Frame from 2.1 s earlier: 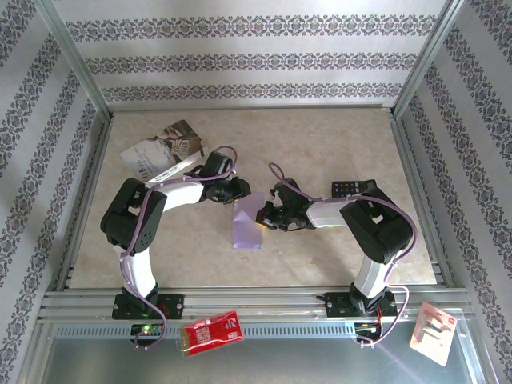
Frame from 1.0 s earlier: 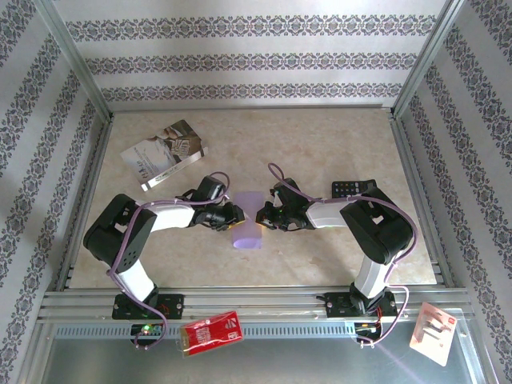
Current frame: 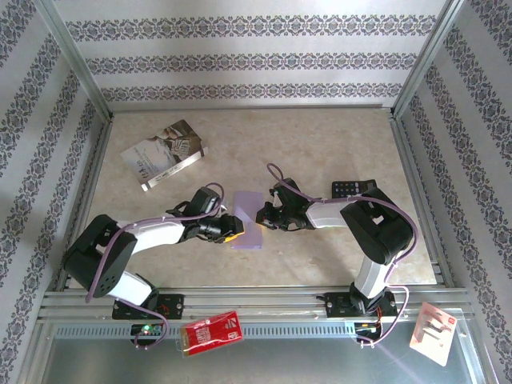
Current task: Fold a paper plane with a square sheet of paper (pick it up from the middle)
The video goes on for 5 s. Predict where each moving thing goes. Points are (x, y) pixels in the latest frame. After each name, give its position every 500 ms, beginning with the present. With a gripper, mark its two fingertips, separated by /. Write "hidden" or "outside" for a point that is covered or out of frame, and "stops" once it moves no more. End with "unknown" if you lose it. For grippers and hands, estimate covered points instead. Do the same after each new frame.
robot's right gripper: (259, 223)/(259, 223) (259, 223)/(259, 223) (259, 223)/(259, 223) (260, 223)/(260, 223) (260, 223)/(260, 223) (260, 223)/(260, 223) (260, 223)/(261, 223) (268, 226)/(270, 227) (251, 215)/(251, 215) (240, 216)/(240, 216) (242, 215)/(242, 215)

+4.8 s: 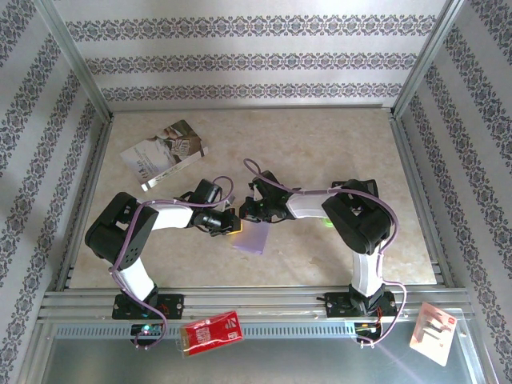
robot's left gripper: (241, 231)/(241, 231) (241, 231)/(241, 231) (241, 231)/(241, 231) (241, 232)/(241, 232) (241, 231)/(241, 231) (241, 231)/(241, 231) (241, 231)/(242, 231) (243, 216)/(244, 216) (244, 223)/(244, 223) (239, 234)/(239, 234) (235, 245)/(235, 245)
robot's right gripper: (241, 216)/(241, 216) (242, 214)/(242, 214) (244, 206)/(244, 206) (248, 195)/(248, 195) (264, 176)/(264, 176) (247, 199)/(247, 199) (244, 207)/(244, 207) stops

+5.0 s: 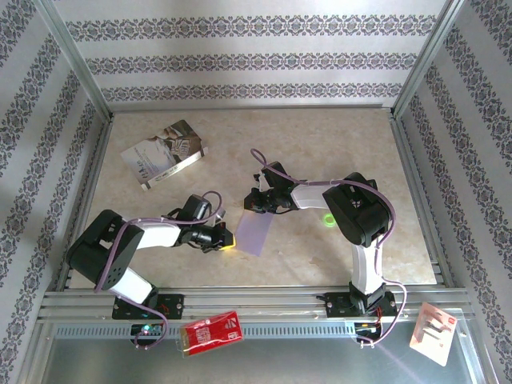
robot's left gripper: (234, 246)/(234, 246) (227, 249)/(230, 247) (238, 238)/(242, 236) (254, 231)/(254, 231) (250, 234)/(250, 234) (251, 234)/(251, 234) (251, 234)/(251, 234) (250, 233)/(252, 232) (250, 215)/(251, 215) stops
robot's right gripper: (246, 208)/(246, 208) (245, 209)/(245, 209) (257, 207)/(258, 207) (278, 236)/(282, 237) (273, 242)/(279, 242) (270, 254)/(277, 256) stops

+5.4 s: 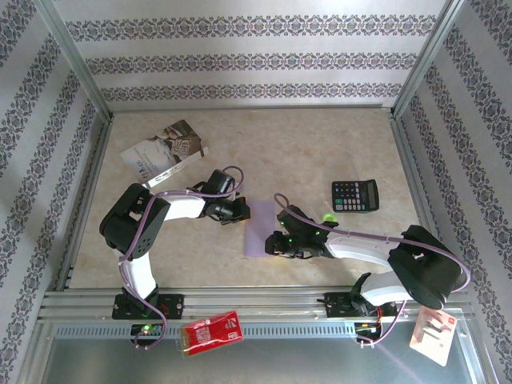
robot's right gripper: (267, 249)/(274, 251) (265, 248)/(272, 250) (263, 244)/(270, 245) (268, 250)/(274, 251) (263, 247)/(270, 248) (261, 243)/(269, 244) (259, 239)/(267, 241) (261, 241)/(269, 242) (262, 240)/(270, 242) (264, 238)/(272, 240) (264, 227)/(271, 229)

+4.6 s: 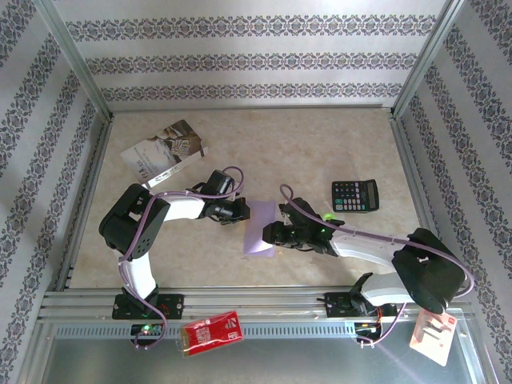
lilac folded sheet of paper: (260, 228) (260, 229) (260, 229) (265, 231) (265, 232) (266, 232) (267, 232) (269, 235) stops
robot's left gripper: (250, 218)/(250, 218) (250, 218)/(250, 218) (249, 218)/(250, 218) (245, 223)/(258, 226) (257, 245)/(271, 262) (267, 248)/(270, 252) (271, 246)/(271, 246) (273, 252)/(273, 252) (269, 249)/(269, 249) (264, 245)/(264, 245) (261, 243)/(261, 243)
robot's right gripper: (264, 236)/(272, 238) (263, 226)/(271, 228) (268, 227)/(269, 227) (272, 228)/(273, 228) (274, 230)/(274, 230) (274, 231)/(274, 231) (276, 227)/(279, 230) (278, 216)/(281, 218) (274, 221)/(276, 222) stops

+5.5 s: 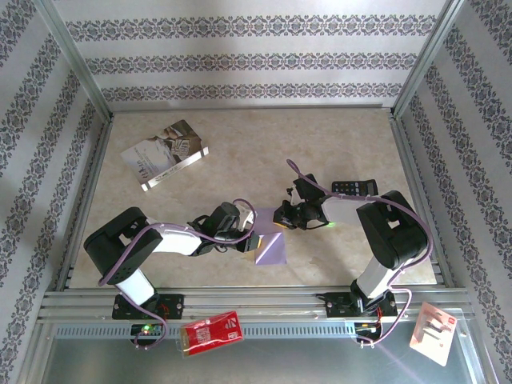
robot's right gripper: (274, 222)/(276, 223) (274, 222)/(275, 223) (273, 222)/(275, 223) (273, 222)/(275, 223) (273, 222)/(275, 223) (273, 222)/(275, 223) (273, 222)/(275, 223) (271, 218)/(274, 220) (272, 221)/(274, 222) (262, 254)/(262, 254) (256, 256)/(256, 256)

